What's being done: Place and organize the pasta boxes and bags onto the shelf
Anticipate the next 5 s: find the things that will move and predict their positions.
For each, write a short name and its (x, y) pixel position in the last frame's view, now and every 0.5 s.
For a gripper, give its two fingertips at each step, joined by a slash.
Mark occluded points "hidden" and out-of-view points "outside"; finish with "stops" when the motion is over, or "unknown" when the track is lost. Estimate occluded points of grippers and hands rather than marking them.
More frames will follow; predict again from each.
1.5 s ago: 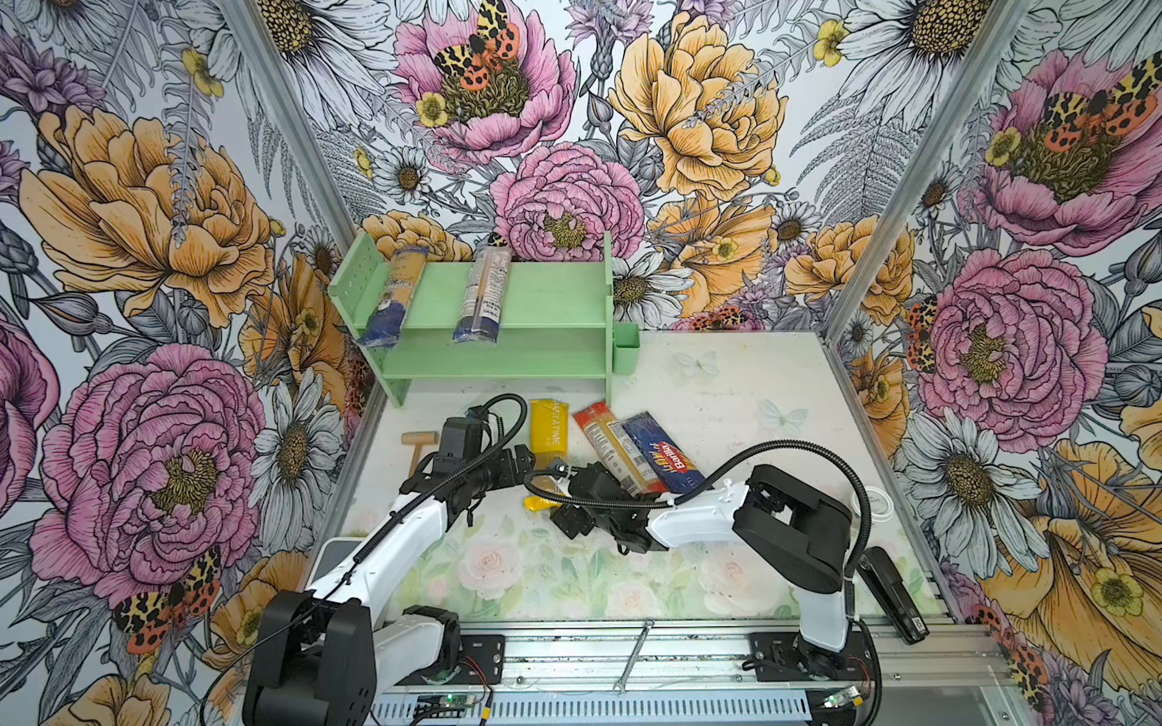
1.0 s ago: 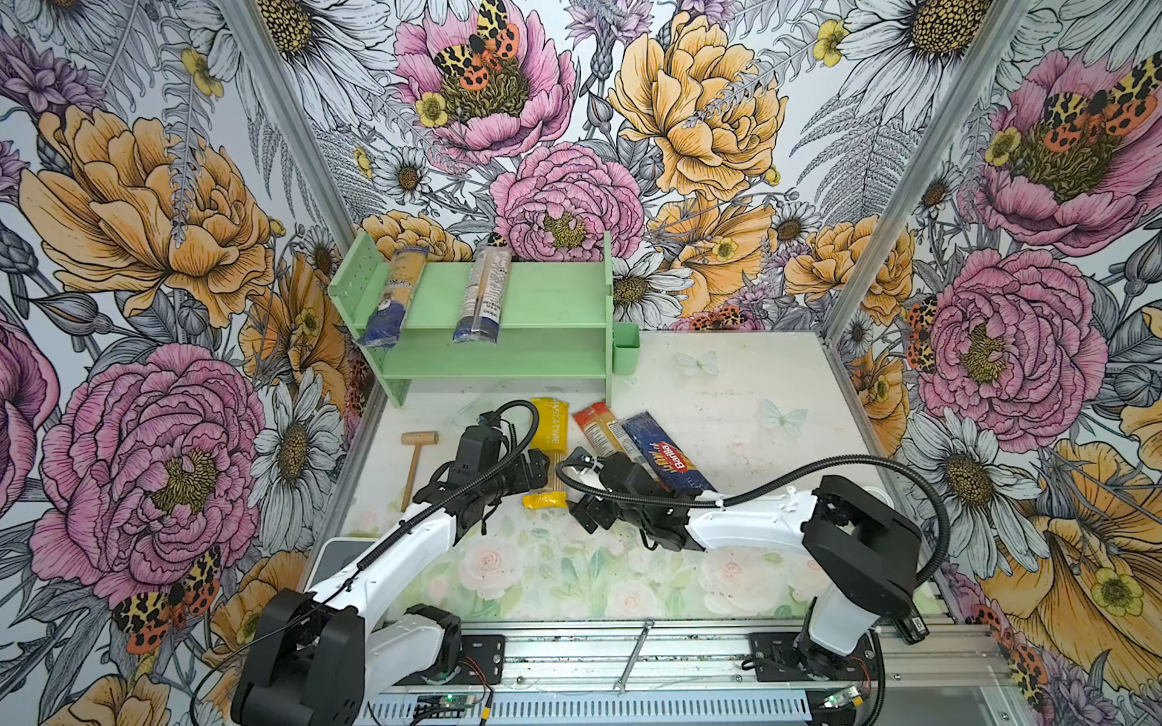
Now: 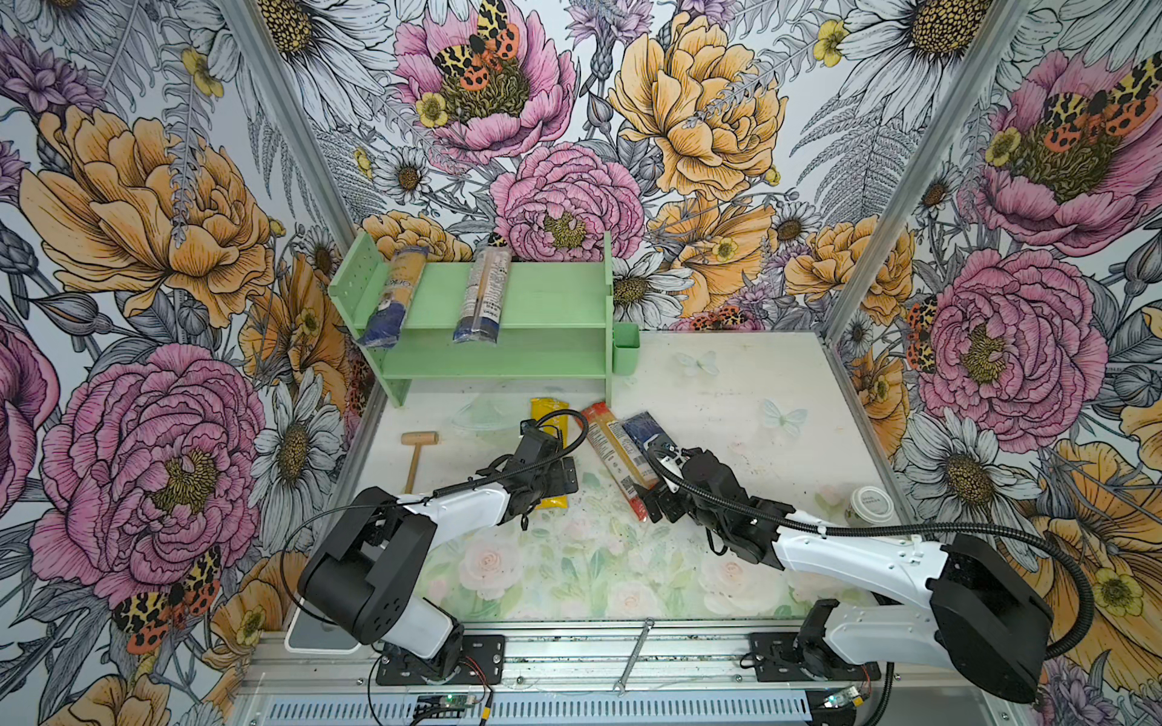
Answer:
yellow spaghetti bag: (546, 454) (548, 454) (549, 454) (550, 455) (549, 457) (549, 458) (548, 458) (548, 456) (545, 452) (542, 434) (535, 409)
robot's left gripper: (531, 479)/(573, 472) (532, 476)/(575, 471) (532, 479)/(568, 476) (536, 479)/(563, 476) (543, 476)/(558, 474) (542, 480)/(558, 479) (539, 486)/(555, 486) (532, 487)/(549, 486) (531, 475)/(549, 474) (525, 459)/(544, 458) (521, 441)/(541, 440)

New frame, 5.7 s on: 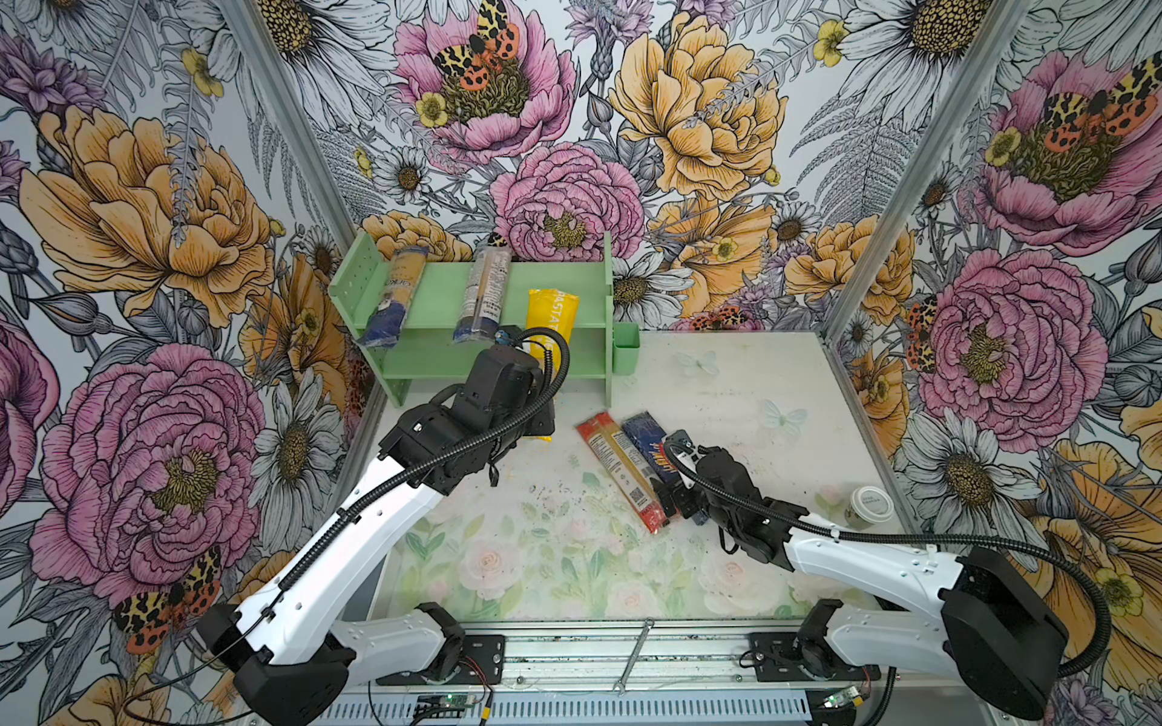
yellow spaghetti bag: (545, 365) (570, 334) (561, 309) (559, 298) (563, 287) stops
robot's left gripper: (530, 396)/(550, 396) (552, 364)/(572, 365) (544, 340)/(564, 339) (543, 327)/(562, 326) (548, 315)/(567, 314) stops
robot's right gripper: (653, 479)/(693, 453) (654, 477)/(695, 450) (655, 476)/(696, 450) (659, 473)/(700, 447) (661, 472)/(704, 446) (665, 472)/(707, 447) (669, 473)/(712, 448) stops

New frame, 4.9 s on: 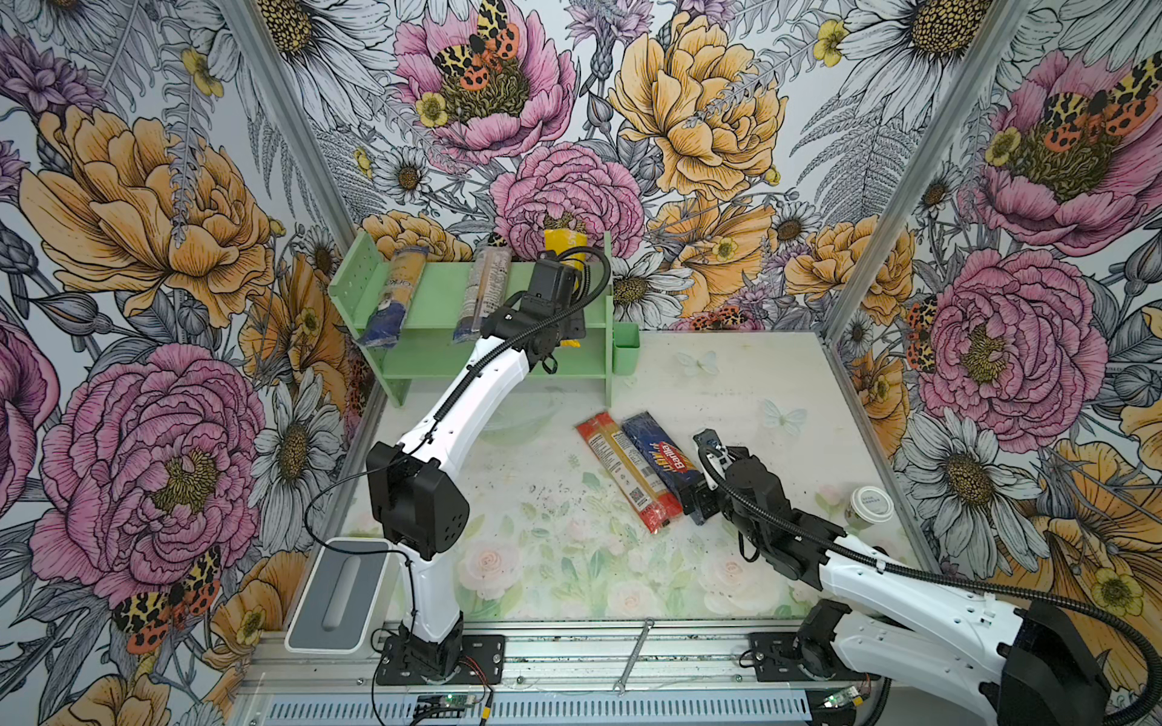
red spaghetti bag: (628, 472) (628, 472) (628, 472) (628, 472) (628, 472) (628, 472) (628, 472) (622, 472) (603, 472) stops
robot's left gripper: (554, 315)/(571, 313) (551, 314)/(575, 312) (539, 311)/(584, 306) (523, 291)/(575, 284) (521, 328)/(574, 326) (513, 371)/(564, 367) (516, 402)/(564, 396) (517, 421)/(563, 413) (512, 434)/(557, 426) (512, 453)/(557, 447) (512, 460)/(557, 454)
robot's right gripper: (673, 473)/(717, 449) (673, 473)/(717, 449) (673, 473)/(717, 449) (673, 474)/(717, 449) (671, 471)/(715, 448) (656, 473)/(698, 450) (659, 477)/(702, 457) (646, 481)/(686, 460) (605, 485)/(646, 463) (629, 479)/(672, 460) (609, 492)/(649, 469)

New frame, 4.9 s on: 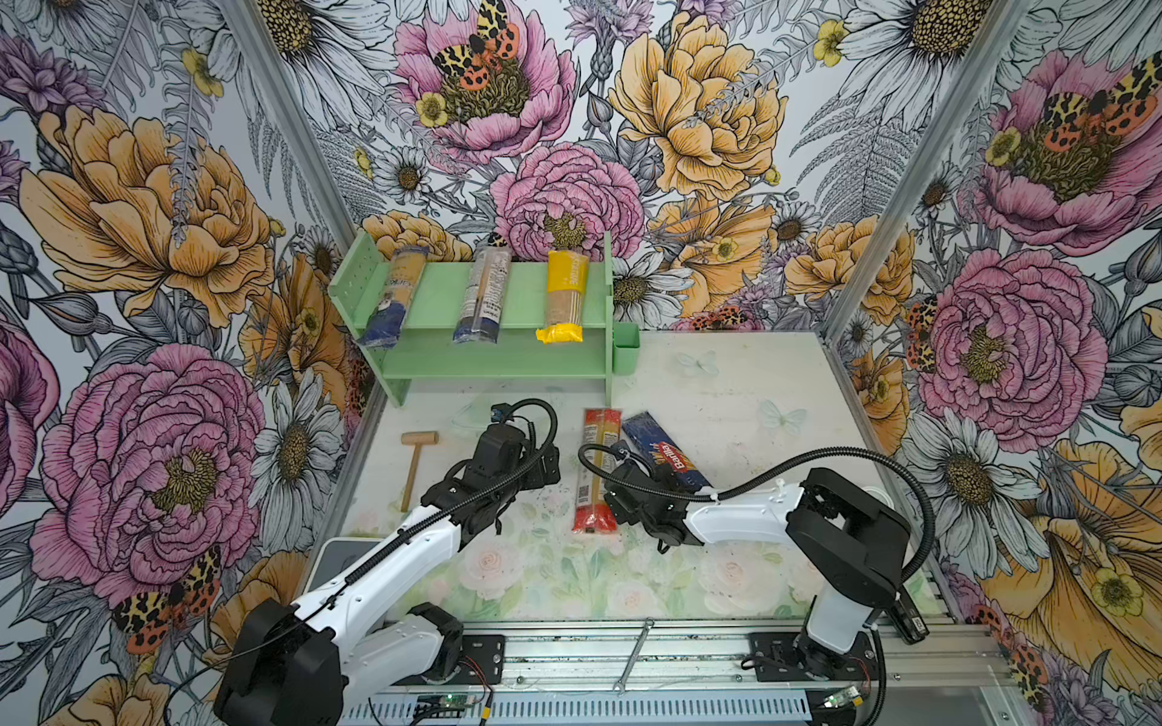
red spaghetti bag: (597, 470) (590, 468) (590, 468) (590, 468) (590, 468) (590, 468) (590, 468) (592, 468) (593, 461) (586, 464) (563, 474)
robot's left gripper: (512, 459)/(557, 452) (522, 468)/(566, 464) (536, 470)/(580, 473) (554, 485)/(596, 494) (560, 494)/(602, 508) (564, 493)/(605, 508) (565, 495)/(604, 510) (570, 497)/(599, 508) (583, 490)/(589, 492) (580, 490)/(589, 493) (562, 505)/(571, 507)
robot's right gripper: (616, 493)/(656, 471) (606, 490)/(647, 467) (657, 462)/(703, 447) (668, 461)/(714, 448) stops

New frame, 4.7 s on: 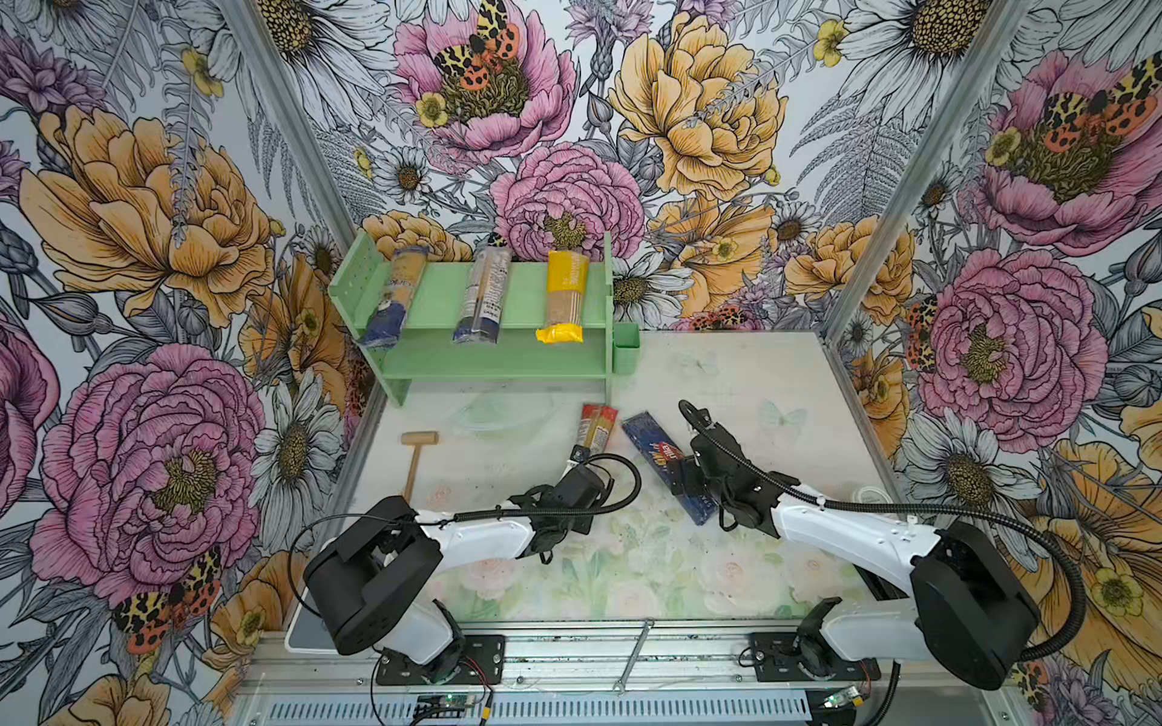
red spaghetti bag: (583, 466) (550, 479) (525, 479) (520, 467) (516, 452) (509, 443) (494, 427) (486, 417) (474, 408) (460, 395) (447, 379)
robot's left gripper: (572, 496)/(582, 499) (548, 512)/(557, 514) (517, 516)/(527, 515) (516, 512)/(526, 511) (513, 490)/(523, 489) (506, 485)/(516, 484) (490, 468)/(500, 467) (483, 454)/(494, 453) (467, 446)/(477, 444) (455, 430)/(466, 428) (443, 416)/(454, 414)

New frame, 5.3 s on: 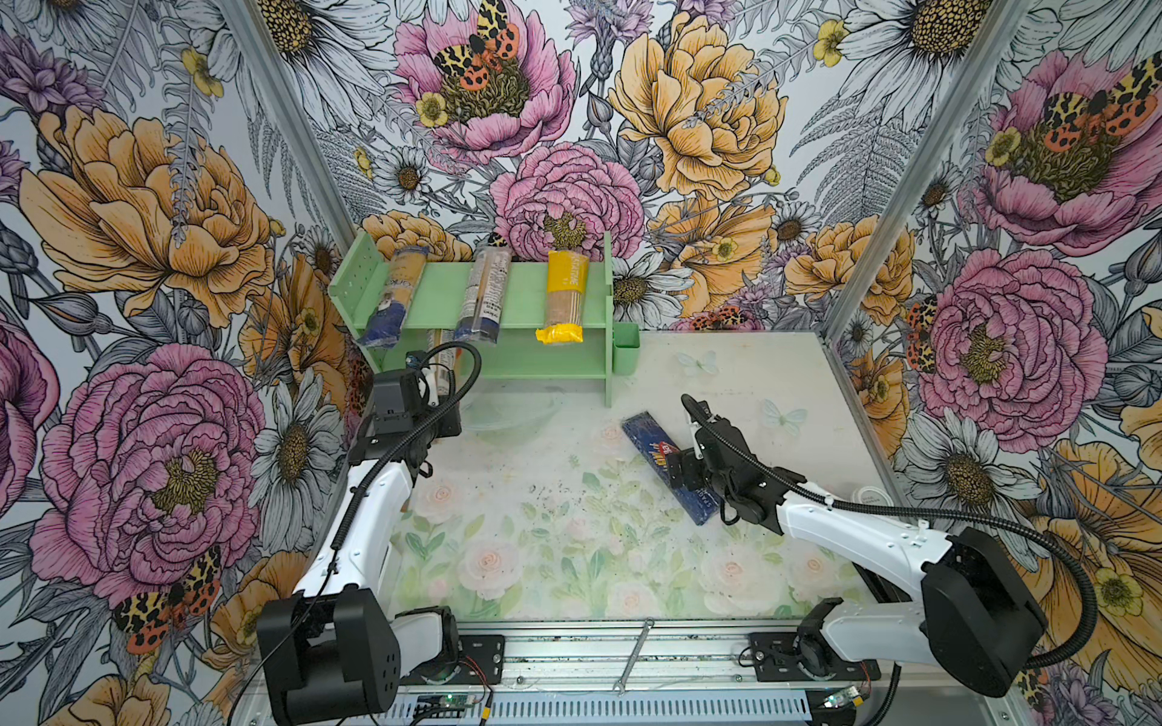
red spaghetti bag: (441, 370) (439, 367) (439, 358) (439, 358) (438, 352) stops
robot's left gripper: (441, 404)/(451, 403) (442, 401)/(452, 400) (442, 388)/(452, 388) (441, 389)/(451, 388) (440, 382)/(450, 382) stops

